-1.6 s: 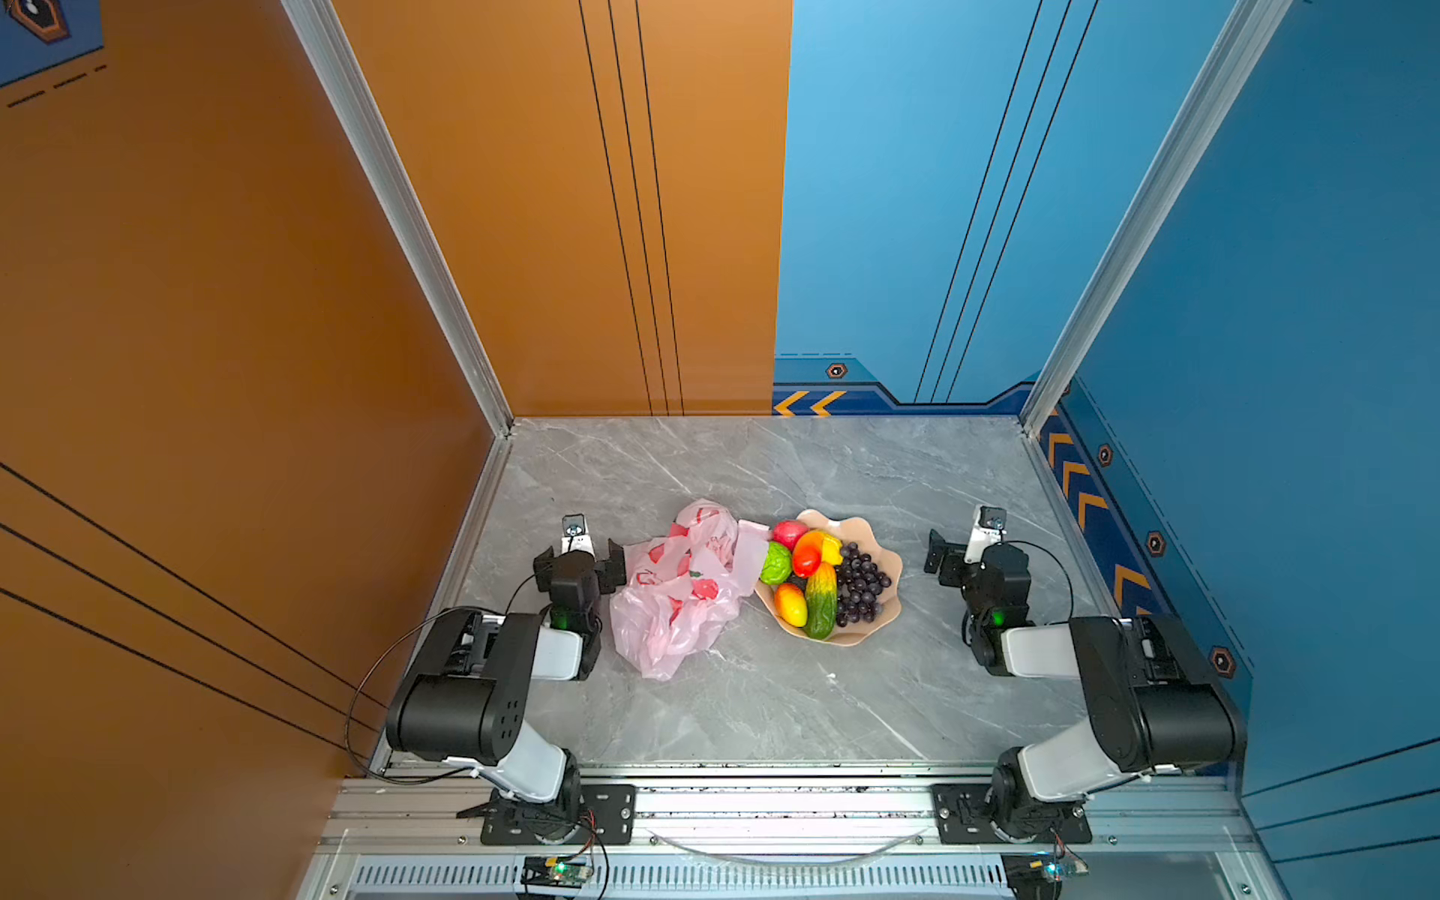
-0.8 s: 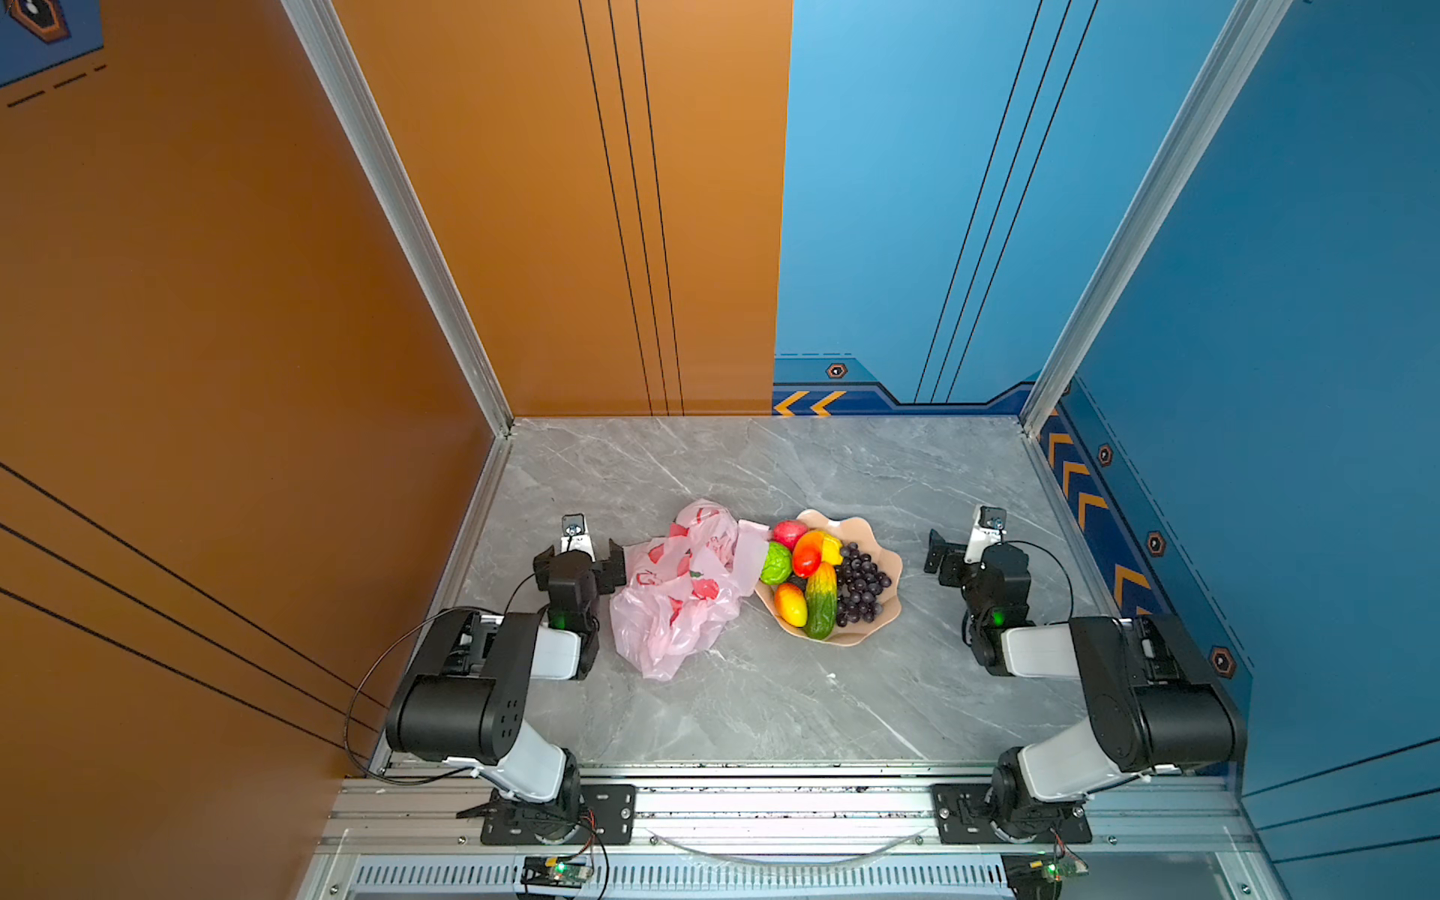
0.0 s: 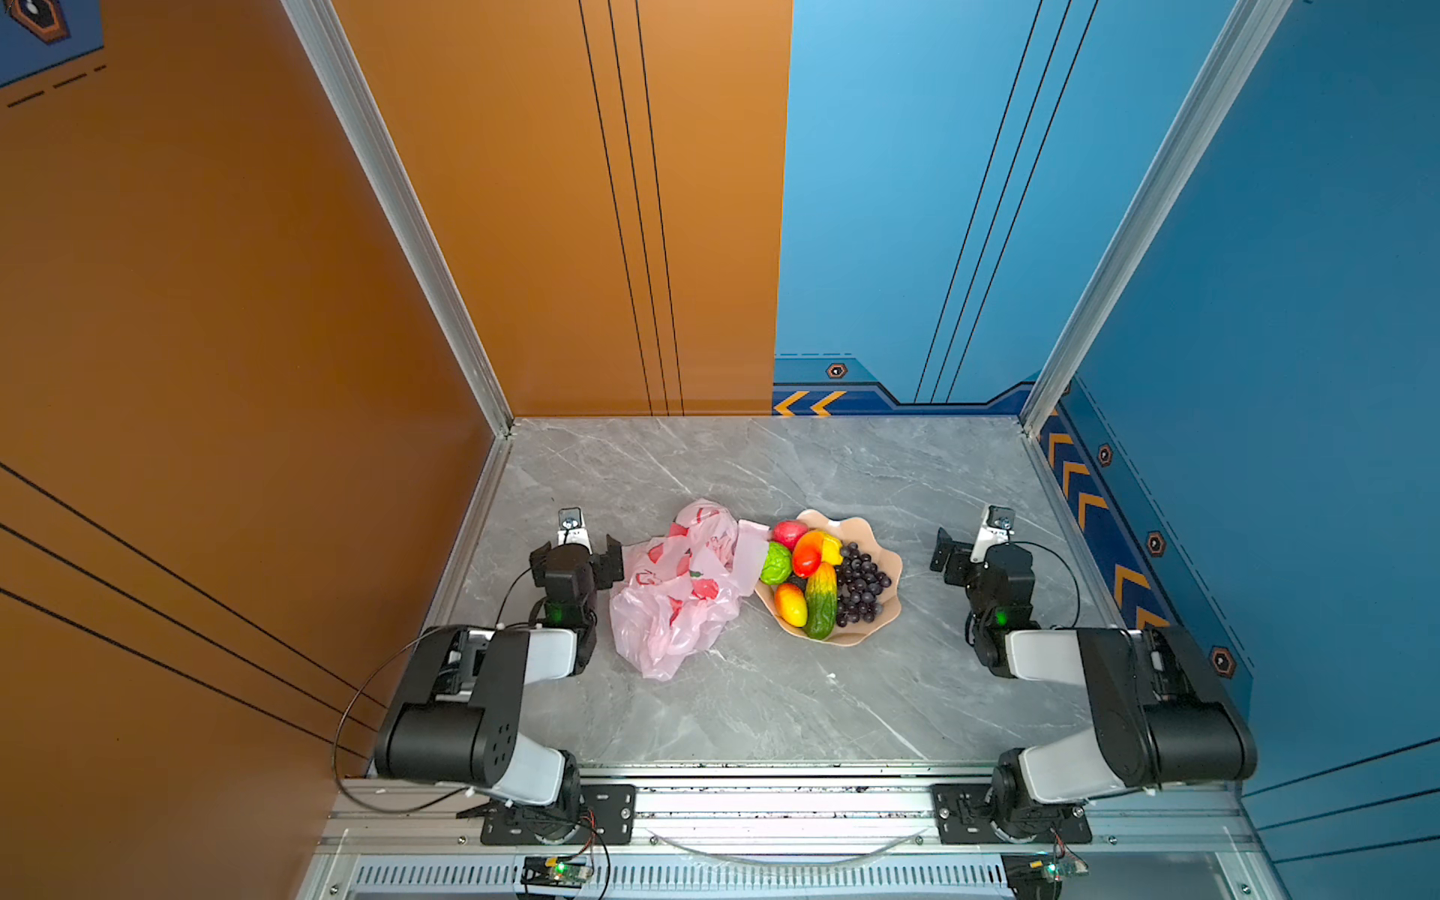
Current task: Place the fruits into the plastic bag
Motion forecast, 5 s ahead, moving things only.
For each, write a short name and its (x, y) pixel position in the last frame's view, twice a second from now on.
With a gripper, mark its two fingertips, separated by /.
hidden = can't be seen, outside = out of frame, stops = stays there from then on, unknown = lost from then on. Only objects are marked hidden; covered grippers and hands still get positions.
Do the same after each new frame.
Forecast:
robot's left gripper: (552, 543)/(607, 537) (514, 519)/(570, 495) (541, 513)/(597, 488) (648, 540)/(705, 538) (690, 530)/(750, 547) (689, 538)/(732, 553) (697, 558)/(699, 558) (695, 544)/(697, 544) (691, 542)/(692, 543) (685, 553)/(687, 553) (664, 545)/(666, 546)
robot's right gripper: (944, 532)/(1001, 541) (973, 484)/(1031, 506) (930, 506)/(981, 525) (878, 544)/(930, 554) (831, 552)/(882, 557) (814, 547)/(863, 550) (811, 553)/(860, 556) (800, 555)/(847, 556) (756, 553)/(799, 552) (737, 516)/(774, 526) (734, 525)/(762, 535)

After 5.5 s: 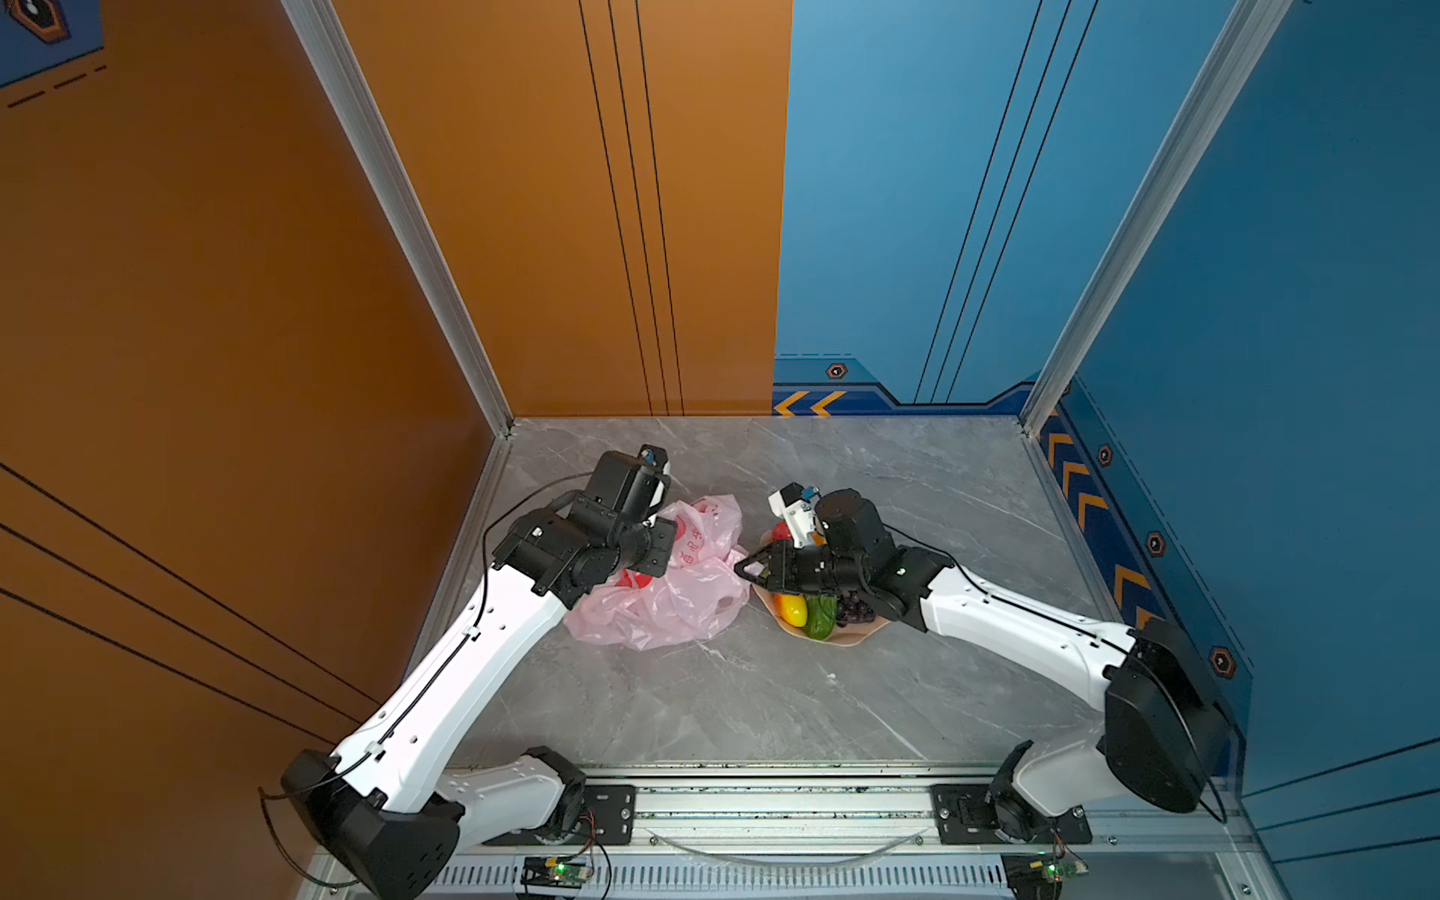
pink plastic bag: (666, 578) (679, 563) (686, 558) (683, 558) (671, 553) (681, 554) (693, 555) (693, 549) (693, 549) (677, 551) (664, 567)
robot's left gripper: (651, 532)/(653, 532) (680, 496)/(681, 496) (644, 508)/(698, 520) (612, 582)/(676, 583) (602, 613)/(665, 607) (646, 648)/(704, 638) (684, 632)/(732, 611) (705, 626)/(748, 604) (718, 614)/(719, 613) (660, 595)/(661, 594) (674, 611)/(675, 610)
robot's right gripper: (737, 571)/(741, 572) (694, 666)/(705, 662) (733, 616)/(771, 604) (716, 588)/(767, 569) (713, 557)/(737, 550) (717, 546)/(718, 546) (724, 546)/(726, 546) (721, 549)/(723, 549) (726, 542)/(727, 542) (751, 525)/(772, 529) (689, 609)/(744, 600)

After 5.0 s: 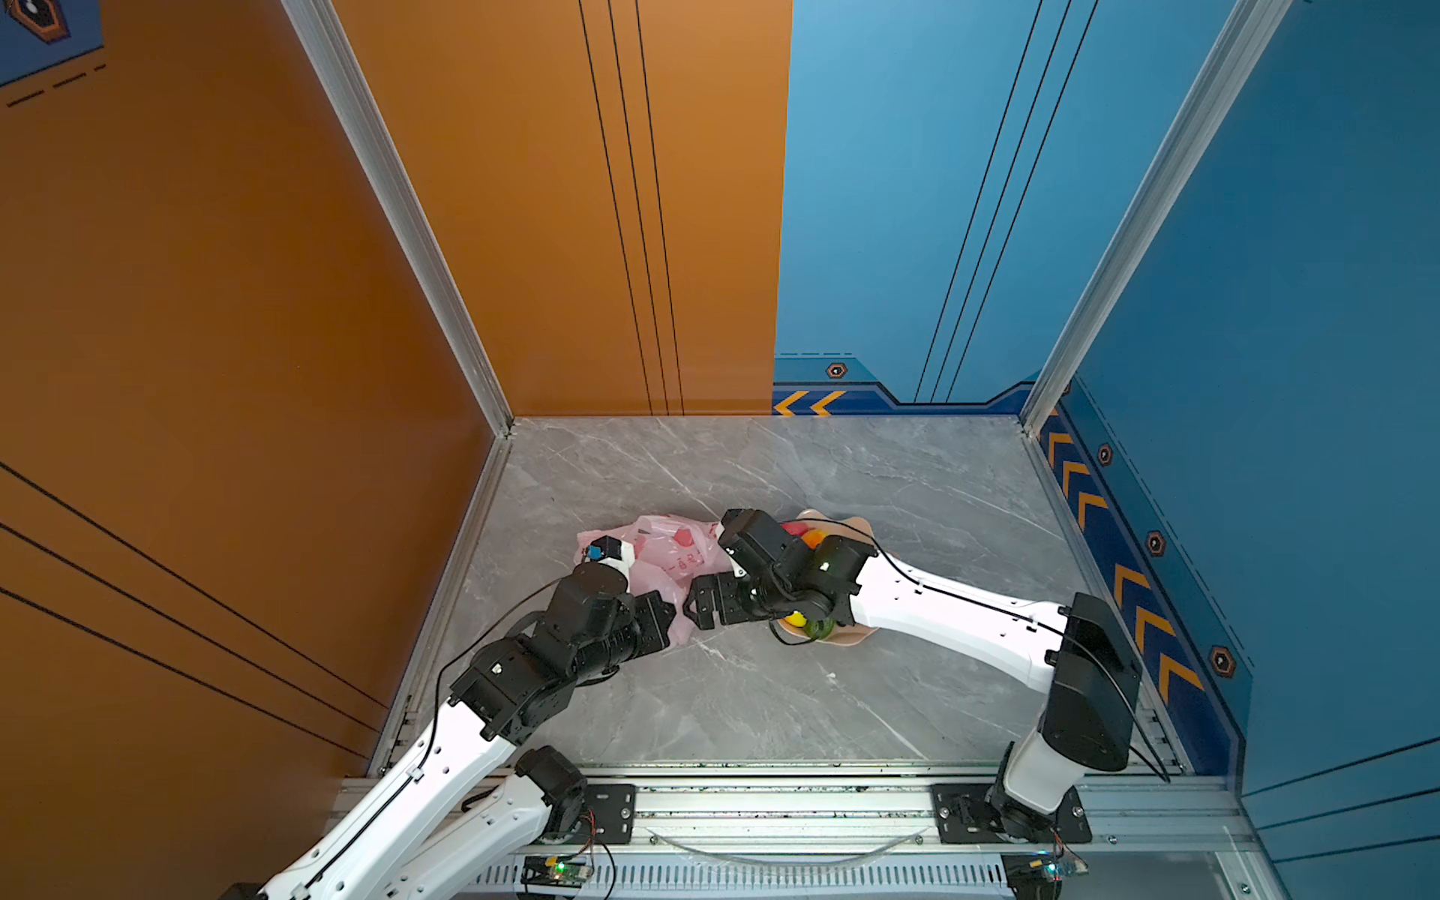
pink plastic bag: (664, 567) (670, 569) (664, 574) (693, 558) (706, 574) (716, 576) (725, 580) (732, 568) (732, 549) (728, 553) (722, 557)
robot's left gripper: (674, 611)/(675, 610) (671, 610)/(672, 609) (645, 586)/(646, 586) (624, 591)/(625, 590) (640, 634)/(674, 610) (686, 640)/(713, 620) (704, 658)/(738, 630) (702, 659)/(739, 631) (726, 659)/(764, 633) (742, 624)/(780, 601) (683, 593)/(718, 566)
robot's right gripper: (689, 609)/(744, 600) (688, 572)/(744, 568) (714, 567)/(747, 562) (776, 520)/(777, 520) (766, 539)/(767, 539) (758, 545)/(759, 545) (766, 537)/(767, 537) (776, 504)/(777, 504) (780, 480)/(781, 480) (777, 492)/(779, 492) (772, 516)/(774, 516)

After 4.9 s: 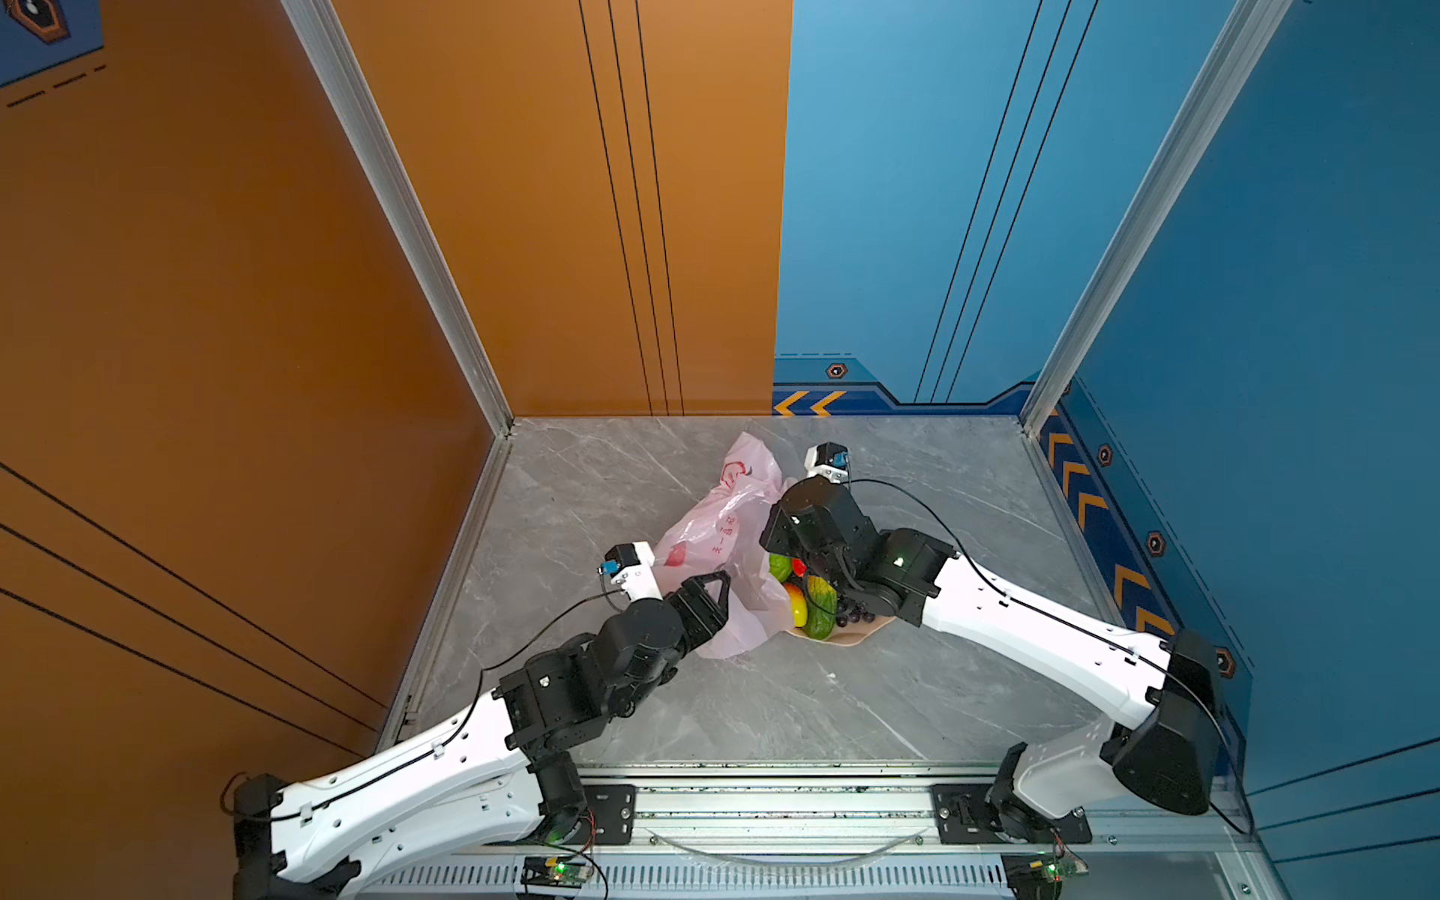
pink plastic bag: (724, 556) (713, 563) (691, 572) (683, 579) (682, 583) (682, 584) (689, 578) (682, 479) (658, 365) (676, 488) (618, 364)
robot's left gripper: (699, 594)/(726, 575) (698, 596)/(717, 581) (641, 573)/(642, 573) (639, 593)/(640, 592) (636, 592)/(637, 592) (635, 590)/(636, 590) (630, 587)/(631, 587) (621, 483)/(622, 482) (613, 503)/(614, 503) (614, 529)/(615, 529) (661, 346)/(662, 346)
robot's right gripper: (774, 510)/(775, 511) (763, 526)/(764, 526) (781, 534)/(794, 537) (789, 568)/(845, 566) (754, 574)/(798, 565) (755, 575)/(792, 564) (781, 560)/(782, 560) (773, 451)/(775, 451) (827, 416)/(828, 416) (784, 469)/(785, 469) (712, 327)/(714, 326)

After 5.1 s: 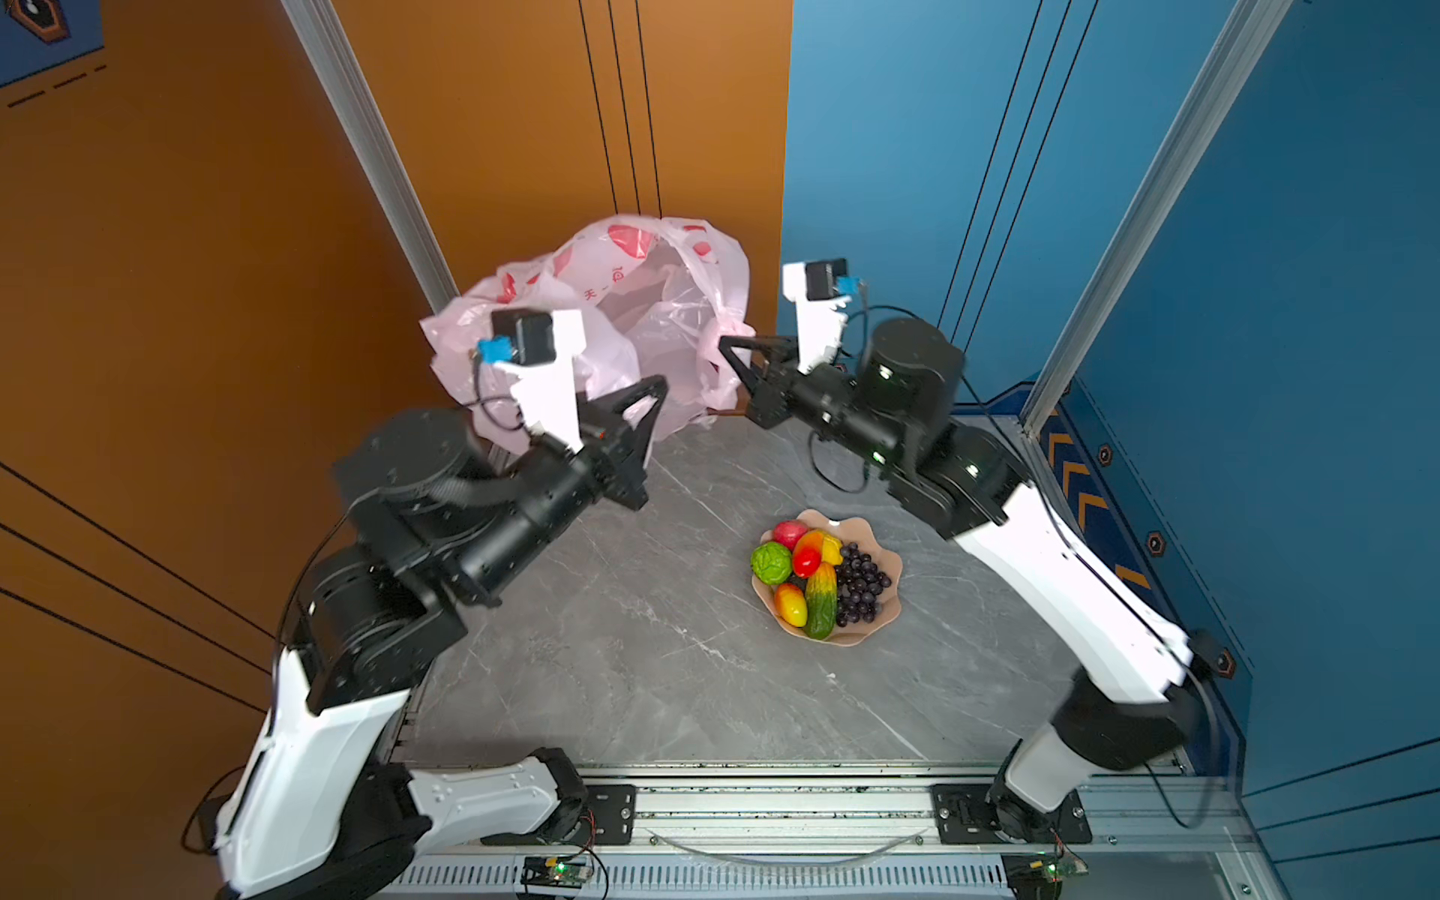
pink plastic bag: (603, 326) (664, 453) (670, 517) (673, 518) (683, 522) stops
robot's left gripper: (663, 384)/(665, 385) (612, 565)/(613, 564) (623, 547)/(625, 546) (629, 549)/(630, 548) (641, 552)/(643, 552) (651, 560)/(652, 559) stops
robot's right gripper: (728, 342)/(729, 342) (771, 528)/(772, 528) (746, 473)/(747, 473) (757, 489)/(762, 488) (751, 485)/(803, 478) (820, 535)/(877, 527) (814, 572)/(855, 574) (792, 551)/(829, 556) (794, 552)/(824, 556) (796, 553)/(818, 556) (828, 539)/(849, 544)

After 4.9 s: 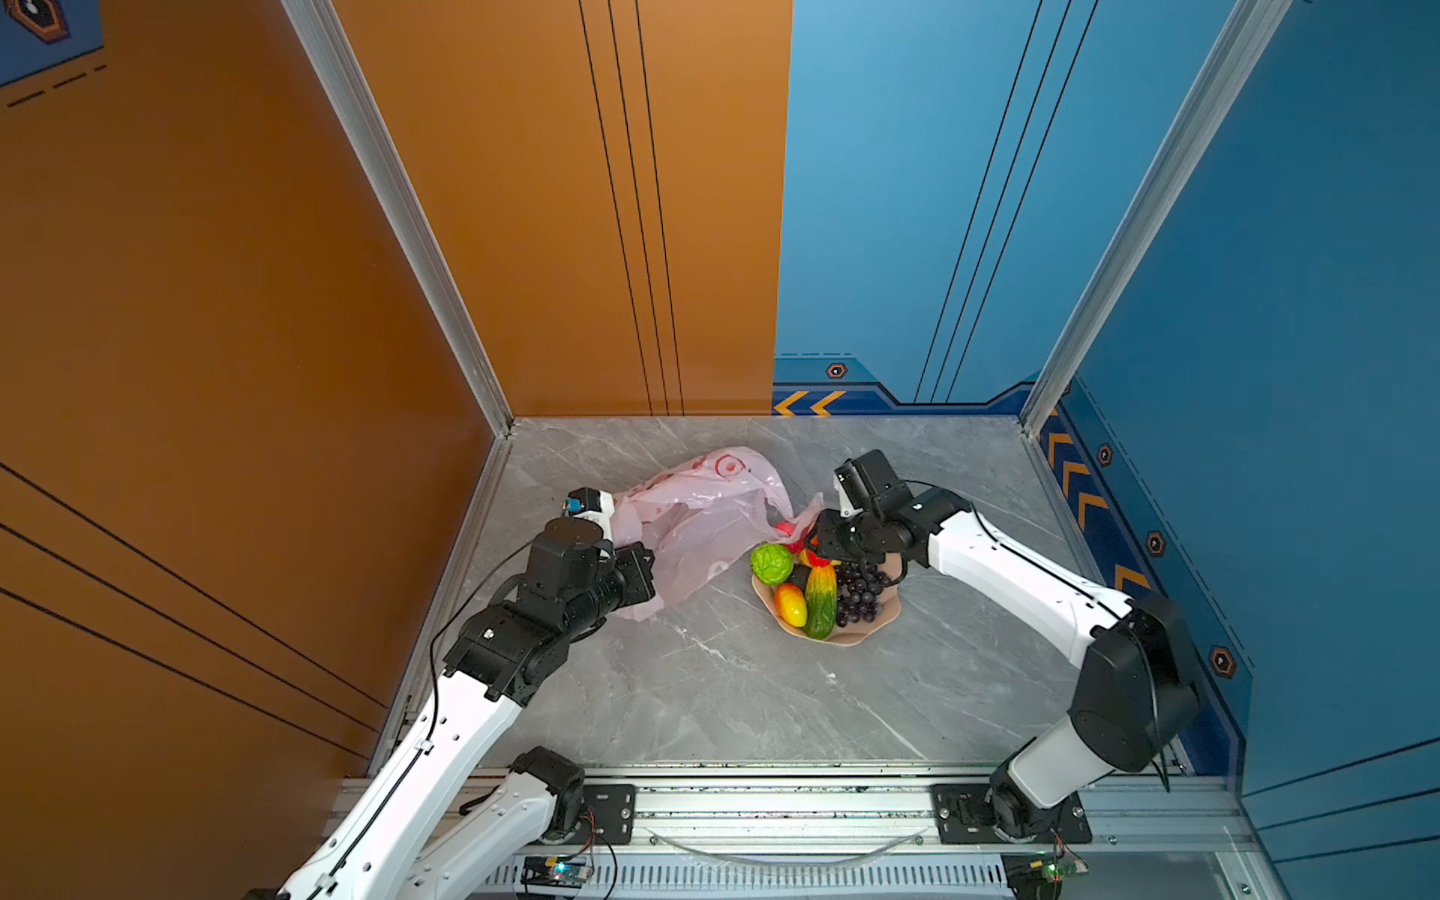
pink plastic bag: (693, 526) (693, 526) (693, 526) (693, 526) (691, 524) (687, 522) (678, 521) (668, 520) stops
red-orange mango: (819, 547) (825, 536) (812, 528) (739, 568) (707, 556) (682, 542) hidden hidden hidden hidden (648, 562)
robot's left gripper: (653, 556)/(653, 555) (652, 556)/(653, 556) (653, 556)/(654, 556) (653, 556)/(654, 556) (665, 559)/(666, 559) (684, 559)/(685, 559) (691, 559)/(692, 558) (694, 558)/(695, 558) (682, 555)/(683, 555) (662, 564)/(663, 564) (658, 565)/(659, 565)
robot's right gripper: (811, 543)/(833, 547) (877, 528)/(898, 535) (811, 526)/(827, 529) (729, 573)/(745, 575) (676, 555)/(692, 561) (667, 538)/(684, 545) (667, 549)/(685, 556) (662, 547)/(691, 557) (660, 537)/(693, 547) (659, 505)/(695, 518) (761, 479)/(800, 488)

